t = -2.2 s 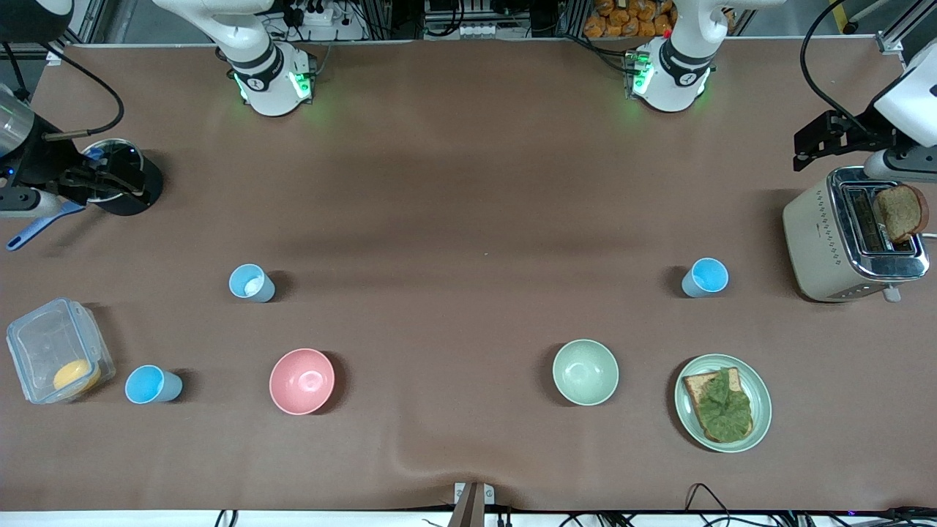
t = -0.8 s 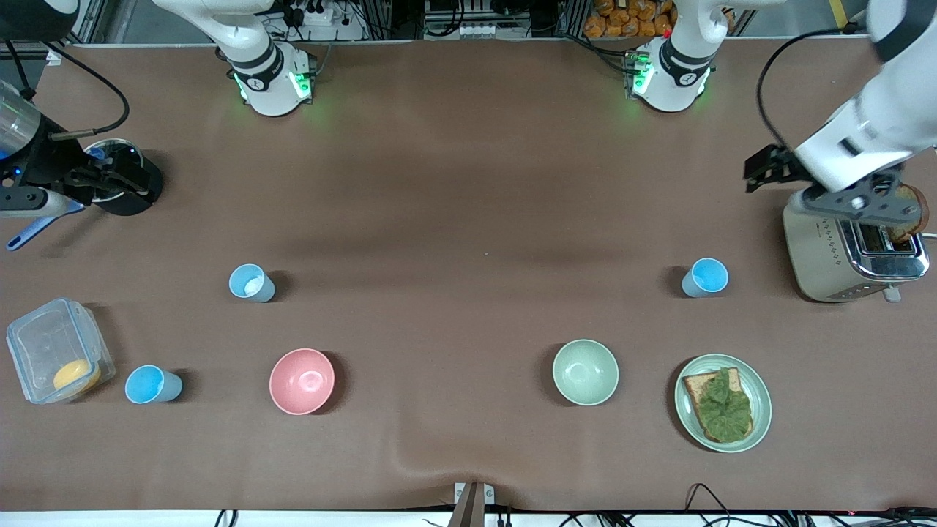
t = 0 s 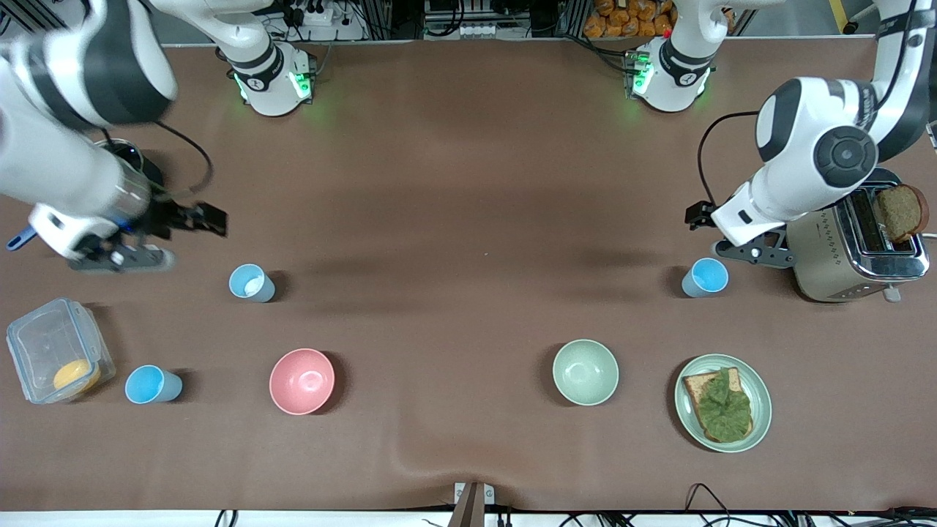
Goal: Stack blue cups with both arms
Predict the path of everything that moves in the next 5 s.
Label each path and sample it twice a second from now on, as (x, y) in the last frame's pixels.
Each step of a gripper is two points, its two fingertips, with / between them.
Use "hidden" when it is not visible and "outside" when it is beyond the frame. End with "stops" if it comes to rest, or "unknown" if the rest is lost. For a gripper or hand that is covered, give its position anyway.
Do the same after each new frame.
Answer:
pale blue cup: (250, 283) (250, 283) (250, 283) (250, 283) (253, 282) (269, 280) (366, 250) hidden (457, 243) stops
bright blue cup: (704, 278) (704, 278) (704, 278) (704, 279) (705, 281) (709, 291) (720, 309) (717, 318) (645, 297) (582, 268) (548, 253)
robot's left gripper: (694, 227)/(740, 234) (694, 243)/(738, 249) (709, 276)/(749, 277) (702, 280)/(741, 280) (712, 291)/(730, 291) (720, 295)/(723, 295) (737, 316)/(740, 316) (730, 324)/(733, 323) (660, 303)/(663, 303) (593, 275)/(596, 274) (560, 257)/(563, 257)
robot's right gripper: (169, 232)/(221, 229) (221, 277)/(268, 273) (235, 279)/(277, 276) (248, 282)/(279, 280) (262, 283)/(263, 283) (284, 273)/(285, 273) (401, 229)/(402, 229) (455, 236)/(456, 236) (464, 246)/(465, 246) (453, 241)/(479, 252) (396, 255)/(436, 274)

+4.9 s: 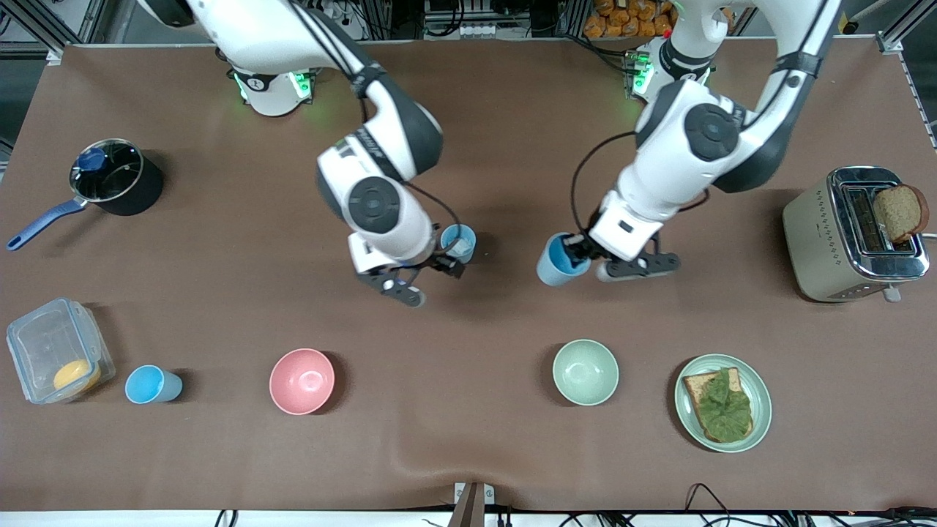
bright blue cup: (562, 259) (495, 228) (463, 234) stops
robot's left gripper: (572, 264)/(575, 264) (511, 232)/(514, 232) (482, 233)/(485, 233) (475, 228)/(478, 228) (475, 232)/(478, 231) (472, 233)/(476, 232) (456, 241)/(483, 239) (529, 294)/(575, 281) (676, 314)/(722, 291) (716, 274)/(772, 258) (789, 204)/(850, 195)
robot's right gripper: (410, 252)/(449, 270) (308, 274)/(354, 285) (176, 280)/(223, 277) (121, 223)/(176, 215) (133, 237)/(186, 227) (106, 233)/(160, 224) (82, 221)/(137, 215) stops

